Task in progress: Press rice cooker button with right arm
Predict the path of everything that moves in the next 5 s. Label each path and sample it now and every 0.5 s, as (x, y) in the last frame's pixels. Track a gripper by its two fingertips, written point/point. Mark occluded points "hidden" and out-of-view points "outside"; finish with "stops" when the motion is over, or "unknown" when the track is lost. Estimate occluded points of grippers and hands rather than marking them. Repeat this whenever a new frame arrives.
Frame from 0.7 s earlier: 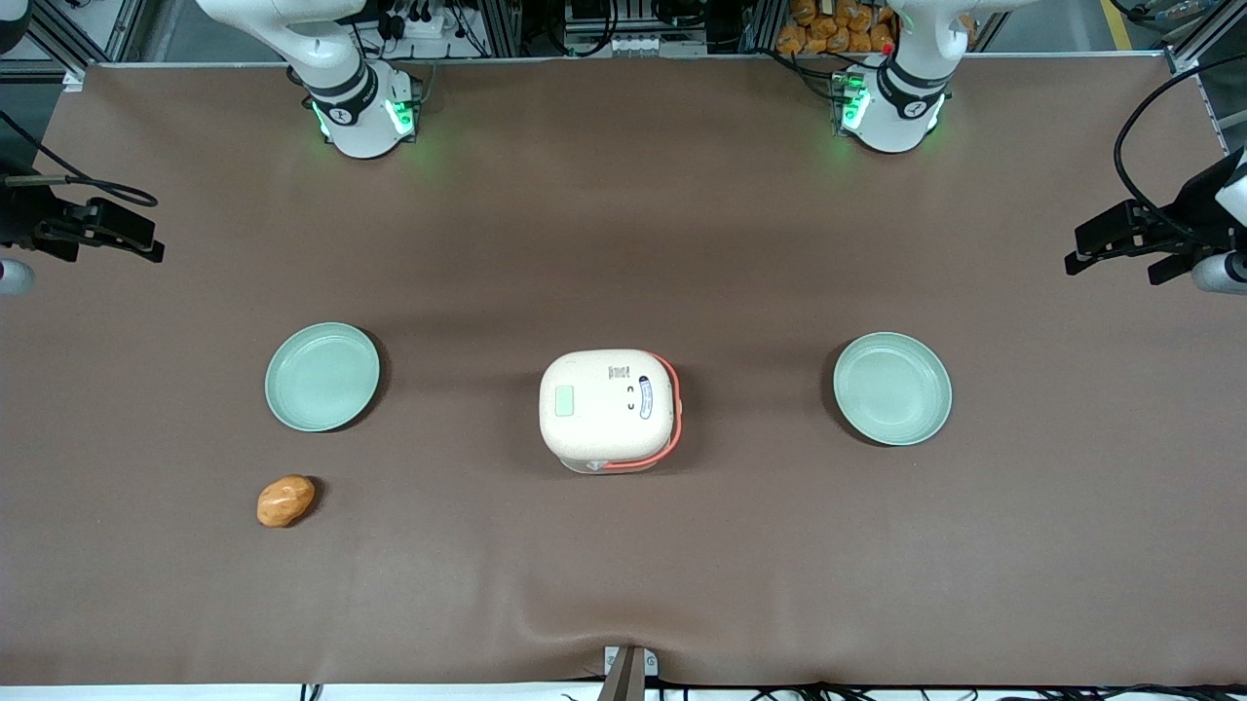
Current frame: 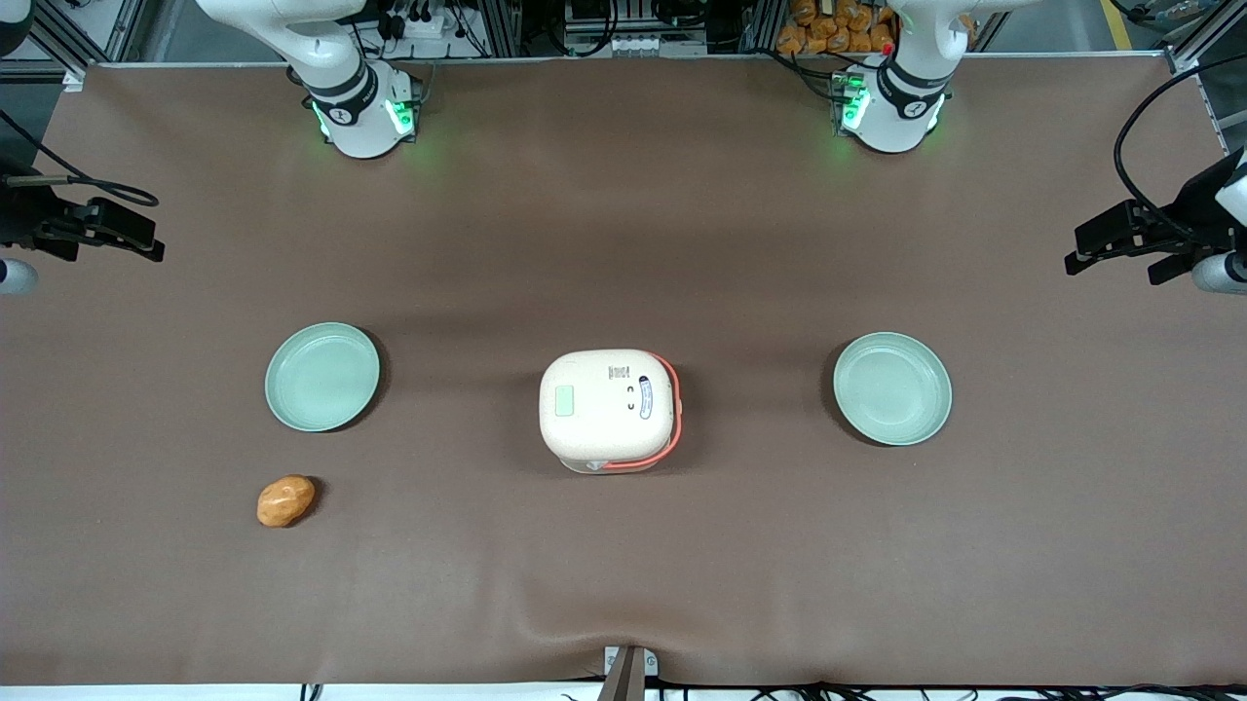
white rice cooker lid: (606, 405) (606, 405) (606, 405) (606, 405) (606, 405) (606, 405) (606, 405) (606, 405) (606, 405) (608, 402) (629, 389)
gripper: (81, 254)/(160, 254) (123, 257)/(205, 252) (260, 299)/(319, 284) (459, 339)/(461, 338) (543, 371)/(544, 370) (574, 382)/(574, 382) (570, 395)/(571, 395) (569, 398)/(569, 397) (570, 400)/(571, 399) (563, 398)/(564, 398) (486, 388)/(532, 374)

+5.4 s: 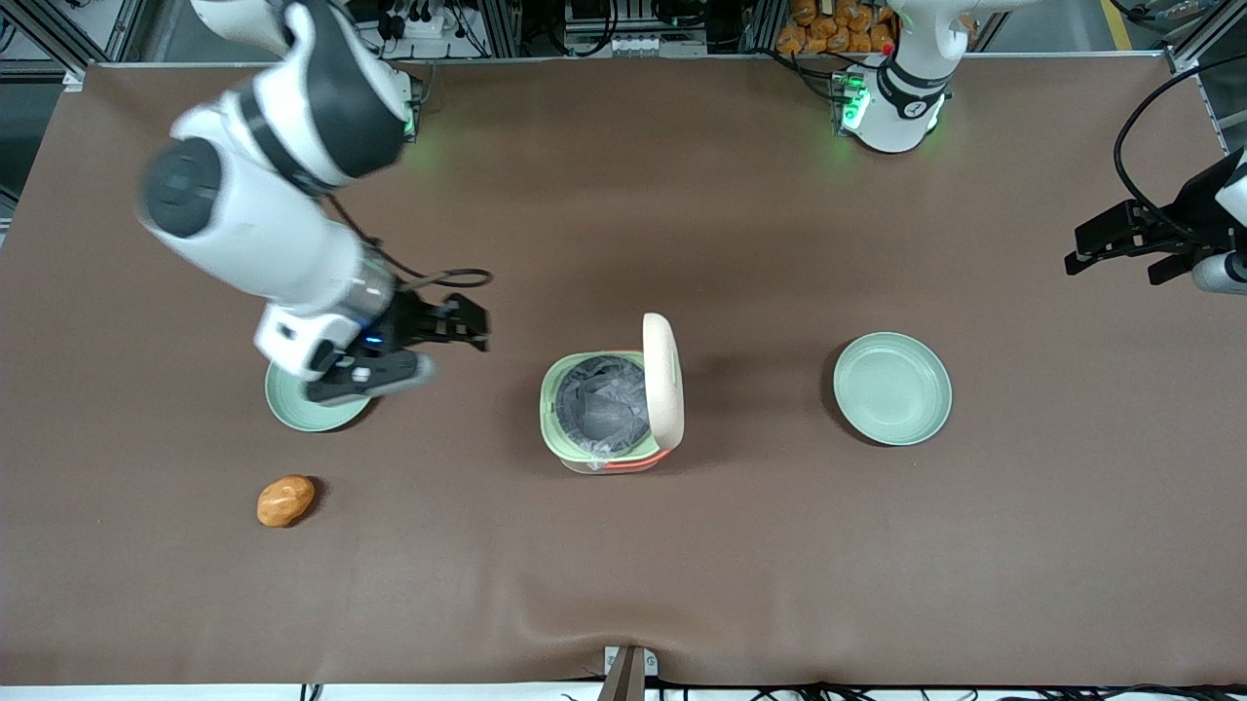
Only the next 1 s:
gripper: (415, 363)/(481, 346) (230, 287)/(302, 280) (132, 257)/(209, 252)

